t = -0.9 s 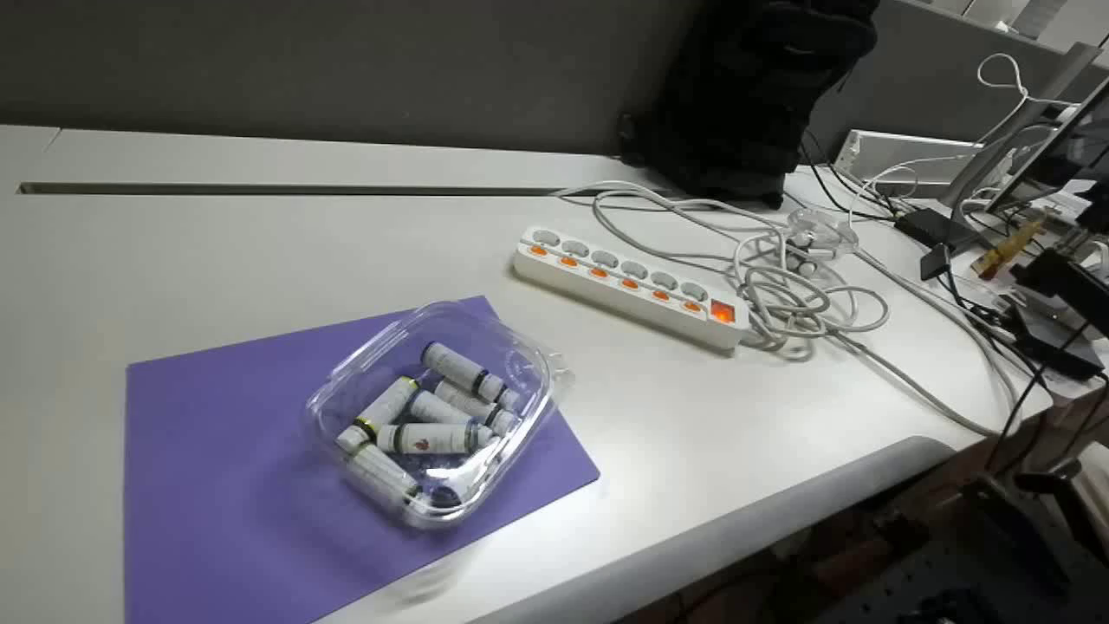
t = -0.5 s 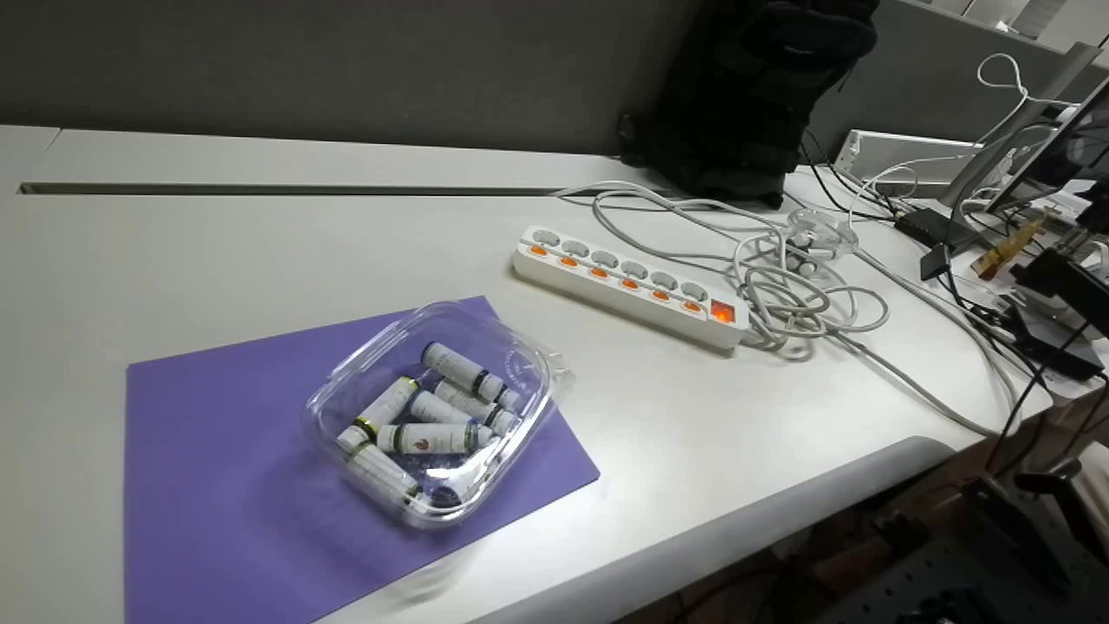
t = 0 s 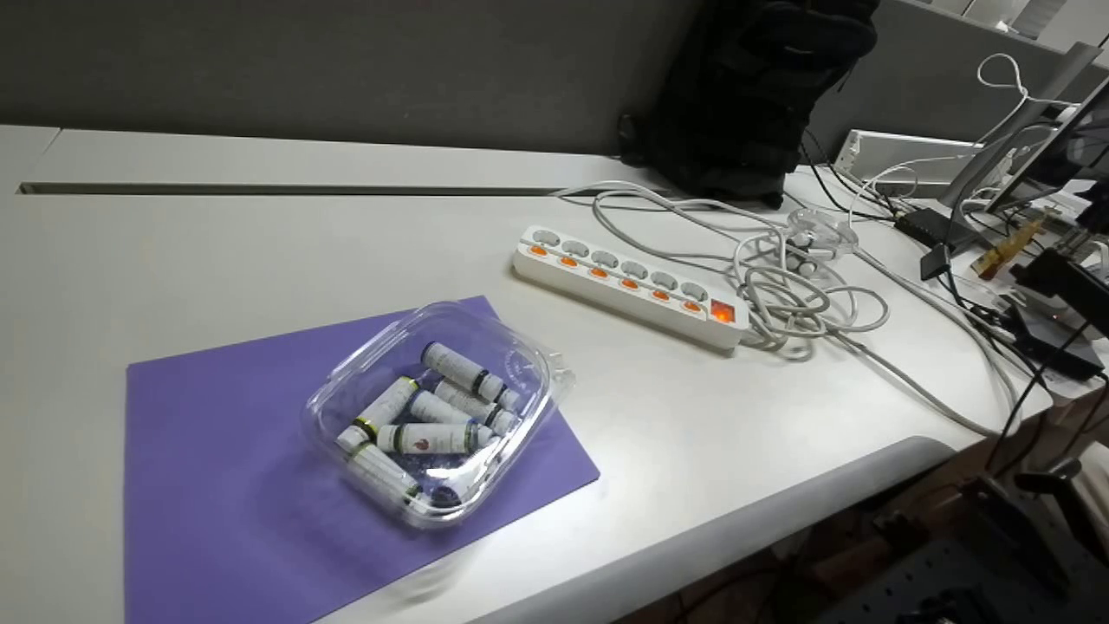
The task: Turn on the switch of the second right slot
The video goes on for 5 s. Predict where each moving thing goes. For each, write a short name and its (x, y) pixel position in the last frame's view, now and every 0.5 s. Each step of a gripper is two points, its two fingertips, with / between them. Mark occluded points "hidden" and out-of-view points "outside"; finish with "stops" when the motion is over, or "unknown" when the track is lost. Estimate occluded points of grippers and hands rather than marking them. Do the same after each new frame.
black robot gripper: outside outside outside (757, 31)/(766, 35) (735, 75)/(744, 79) (722, 111)/(731, 115) (715, 140)/(724, 143) (699, 188)/(707, 191) (679, 225)/(688, 229) (663, 261)/(672, 265) (655, 279)/(664, 283)

